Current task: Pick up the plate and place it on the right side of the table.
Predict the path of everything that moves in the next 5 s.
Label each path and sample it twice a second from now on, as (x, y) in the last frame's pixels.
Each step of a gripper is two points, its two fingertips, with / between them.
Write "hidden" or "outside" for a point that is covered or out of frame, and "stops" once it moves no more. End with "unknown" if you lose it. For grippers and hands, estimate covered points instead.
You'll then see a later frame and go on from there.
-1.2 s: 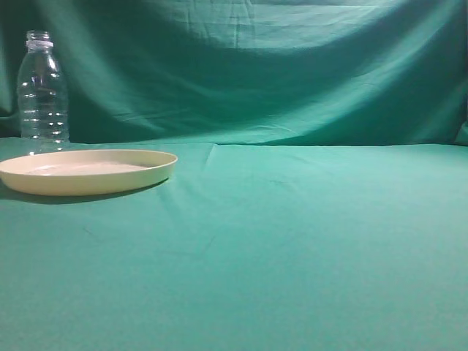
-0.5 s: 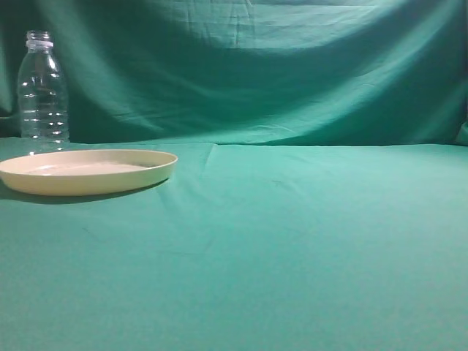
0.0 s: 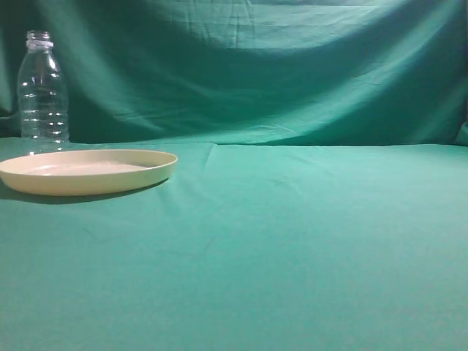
cream round plate: (88, 172) (88, 172) (88, 172) (88, 172) (88, 172) (84, 172) (107, 141) (233, 75) (388, 94) (438, 165) (442, 178)
black robot gripper: outside outside outside (236, 64)/(252, 66) (181, 122)/(219, 121) (142, 168)/(188, 166) (180, 123)/(192, 124) (287, 42)/(295, 39) (404, 20)/(412, 19) outside outside

